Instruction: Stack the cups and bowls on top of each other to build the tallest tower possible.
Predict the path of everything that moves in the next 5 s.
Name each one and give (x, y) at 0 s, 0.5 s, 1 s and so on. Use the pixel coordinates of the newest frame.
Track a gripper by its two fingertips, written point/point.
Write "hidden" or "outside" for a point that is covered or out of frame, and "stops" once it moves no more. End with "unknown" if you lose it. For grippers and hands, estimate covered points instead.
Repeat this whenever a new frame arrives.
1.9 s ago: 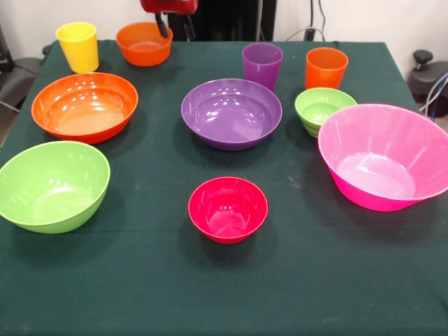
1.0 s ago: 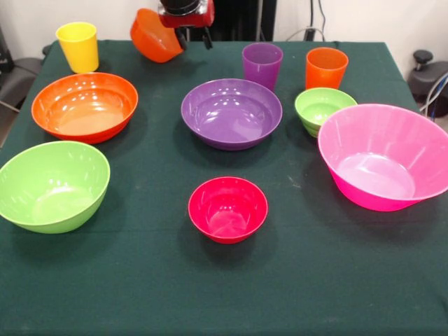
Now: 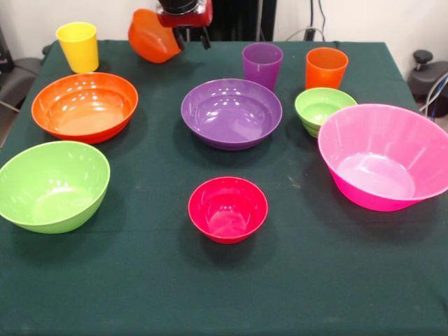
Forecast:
robot gripper: (183, 49)/(207, 48) (171, 48)/(197, 48) (167, 47)/(193, 48) (167, 47)/(193, 48) (167, 47)/(193, 48) (165, 46)/(191, 48) (161, 44)/(186, 45) (158, 43)/(184, 45) stops

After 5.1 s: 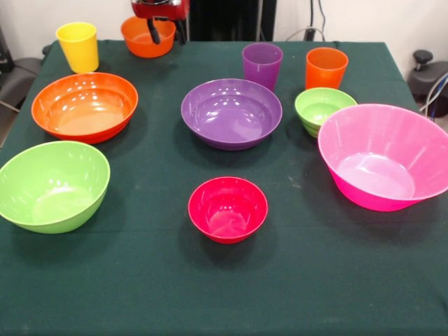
robot gripper: (157, 43)/(183, 44) (160, 45)/(186, 46) (154, 53)/(180, 55) (149, 60)/(176, 63) (160, 62)/(188, 63) (175, 55)/(204, 56) (184, 44)/(212, 45) (189, 32)/(216, 33) (191, 25)/(217, 26) (189, 24)/(215, 24) (187, 23)/(212, 24)

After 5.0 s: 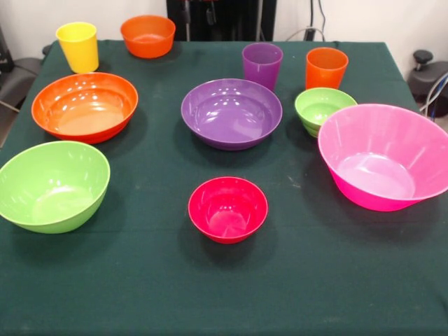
small orange bowl: (148, 36) (148, 36) (148, 36) (148, 35) (149, 35) (150, 34) (150, 34) (150, 34) (150, 30) (147, 27) (144, 27)
robot gripper: (187, 23)/(212, 24) (183, 26)/(208, 27) (175, 32)/(200, 34) (170, 38)/(196, 40) (165, 39)/(191, 41) (159, 39)/(185, 41) (158, 38)/(183, 40) (160, 39)/(186, 41) (163, 40)/(189, 42) (168, 39)/(193, 41) (172, 37)/(196, 38)

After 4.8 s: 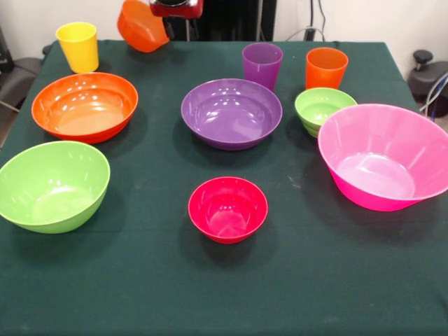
small orange bowl: (143, 27) (145, 29) (125, 43) (126, 45) (126, 45) (123, 46) (119, 47) stops
robot gripper: (171, 38)/(195, 39) (173, 36)/(196, 36) (173, 35)/(196, 36) (173, 35)/(196, 36) (168, 34)/(192, 36) (155, 33)/(180, 35) (145, 31)/(169, 34) (144, 30)/(168, 34) (143, 30)/(167, 34) (137, 27)/(162, 32) (134, 23)/(159, 26)

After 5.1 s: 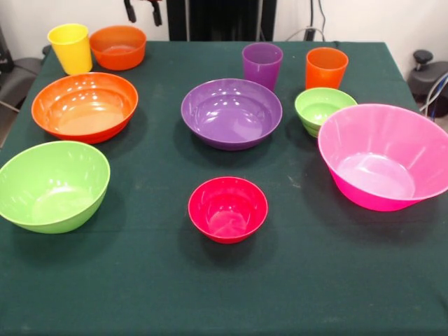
robot gripper: (133, 22)/(159, 25) (137, 24)/(162, 27) (139, 26)/(164, 29) (140, 39)/(165, 42) (139, 43)/(165, 45) (137, 42)/(162, 45) (135, 43)/(161, 46) (135, 44)/(160, 47) (126, 45)/(150, 49) (122, 49)/(146, 52) (125, 60)/(149, 63)

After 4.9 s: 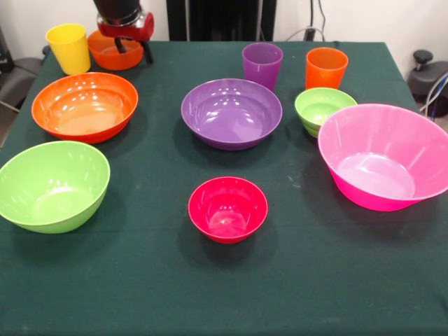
small orange bowl: (115, 48) (116, 48) (111, 47) (111, 47) (114, 44) (132, 38) (150, 34) (162, 31) (165, 26) (167, 23) (171, 24)
robot gripper: (125, 60)/(150, 63) (127, 60)/(147, 63) (130, 59)/(141, 62) (130, 58)/(141, 61) (133, 51)/(144, 54) (152, 36)/(163, 39) (169, 32)/(181, 34) (182, 28)/(193, 31) (185, 23)/(196, 26) (187, 22)/(199, 24) (193, 23)/(203, 26)

